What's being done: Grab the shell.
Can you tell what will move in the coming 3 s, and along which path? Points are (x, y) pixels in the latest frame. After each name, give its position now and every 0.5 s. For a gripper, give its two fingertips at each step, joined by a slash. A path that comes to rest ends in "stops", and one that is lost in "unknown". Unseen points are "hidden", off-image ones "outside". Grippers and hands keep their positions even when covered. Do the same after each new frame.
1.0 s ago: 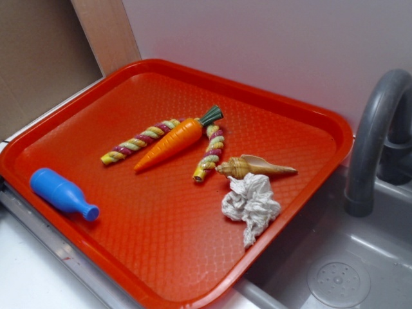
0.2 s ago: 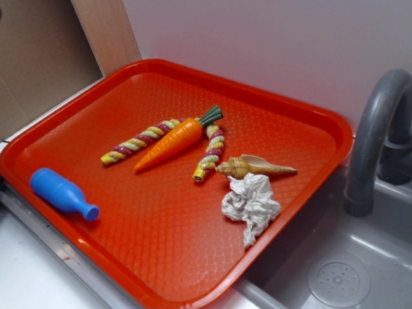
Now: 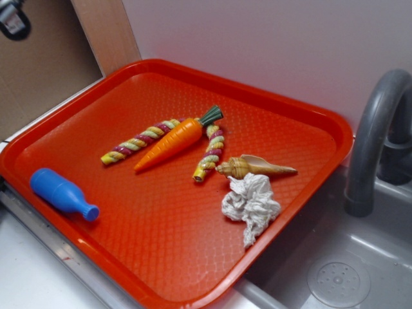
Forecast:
tan spiral seashell: (251, 167) (251, 167) (251, 167) (251, 169) (253, 174) (225, 164) (161, 80)
black robot gripper: (19, 37)/(13, 18) (132, 104)/(126, 78) (225, 168)/(220, 139) (245, 200)/(241, 163) (256, 201)/(254, 167) (233, 188)/(228, 160) (181, 94)/(165, 74)

